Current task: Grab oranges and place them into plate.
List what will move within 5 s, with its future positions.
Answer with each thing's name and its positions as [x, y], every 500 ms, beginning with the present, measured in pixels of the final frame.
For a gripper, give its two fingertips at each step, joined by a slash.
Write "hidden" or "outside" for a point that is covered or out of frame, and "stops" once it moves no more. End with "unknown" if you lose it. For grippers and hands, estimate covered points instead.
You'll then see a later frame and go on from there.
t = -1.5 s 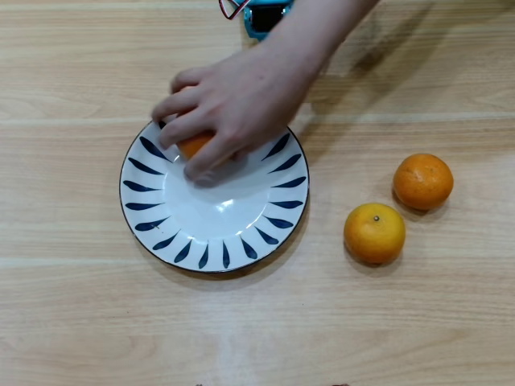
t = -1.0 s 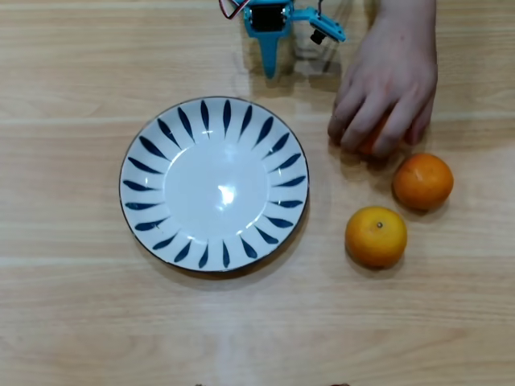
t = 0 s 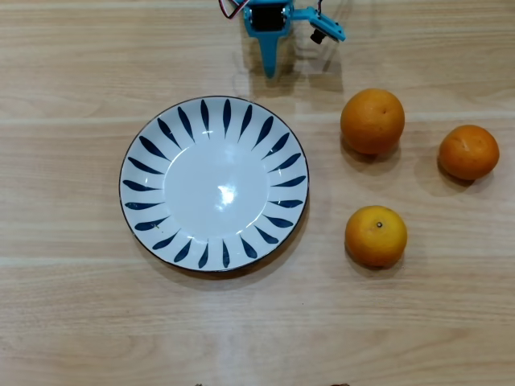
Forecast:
gripper: [271, 77]/[271, 77] [271, 77]/[271, 77] [271, 77]/[271, 77] [284, 63]/[284, 63] [322, 76]/[322, 76] [377, 78]/[376, 78] [376, 76]/[375, 76] [379, 75]/[375, 77] [391, 69]/[333, 85] [396, 109]/[346, 121] [393, 116]/[350, 123]

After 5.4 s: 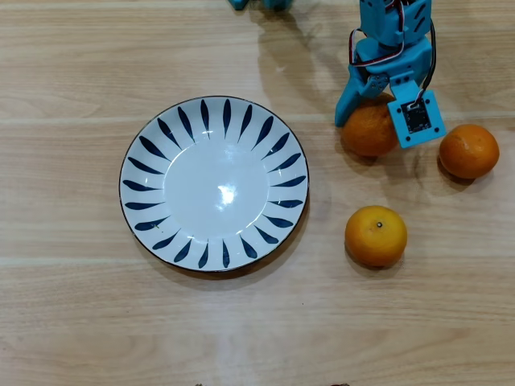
large orange: [372, 124] [335, 133] [268, 129] [222, 127] [207, 130] [192, 133] [181, 137] [177, 142] stops
yellowish orange: [376, 236] [376, 236] [376, 236] [376, 236] [376, 236] [376, 236] [376, 236] [377, 237] [378, 235] [375, 225] [374, 222]
gripper: [395, 118]/[355, 124] [354, 124]/[311, 135] [255, 114]/[214, 118] [257, 108]/[192, 116] [343, 126]/[305, 139] [402, 179]/[370, 193] [410, 213]/[366, 231] [423, 239]/[372, 260] [420, 244]/[384, 258] [405, 221]/[370, 233] [391, 200]/[345, 215]

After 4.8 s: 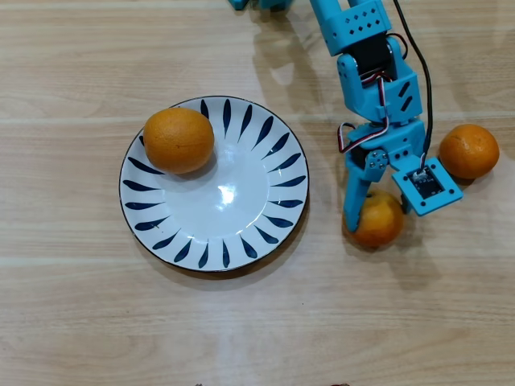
yellowish orange: [373, 219] [374, 226] [375, 233] [376, 240] [376, 240] [362, 228] [291, 163] [252, 150] [258, 149] stops
gripper: [396, 207]/[361, 218] [397, 197]/[349, 214] [414, 206]/[367, 229] [403, 234]/[355, 257] [398, 241]/[354, 259] [394, 232]/[359, 247] [318, 163]/[278, 173] [280, 153]/[227, 163] [349, 104]/[309, 128] [363, 74]/[363, 74] [465, 95]/[462, 101]

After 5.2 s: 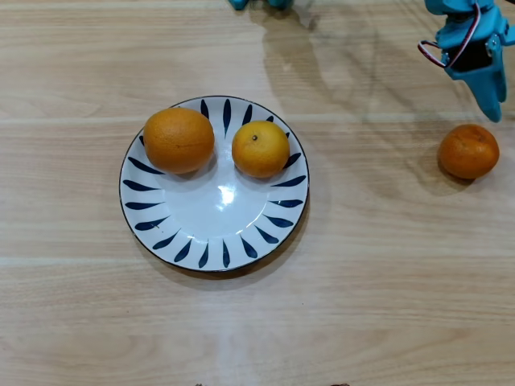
small dark orange: [468, 151] [468, 151] [465, 154] [463, 156] [460, 161] [357, 185] [230, 212] [177, 211] stops
gripper: [506, 108]/[499, 119] [508, 104]/[470, 148] [487, 155]/[447, 192] [485, 161]/[453, 187] [484, 165]/[460, 184] [391, 200]/[363, 218] [217, 212]/[174, 220] [256, 191]/[214, 206] [280, 85]/[280, 86] [277, 79]/[277, 79] [280, 75]/[279, 75]

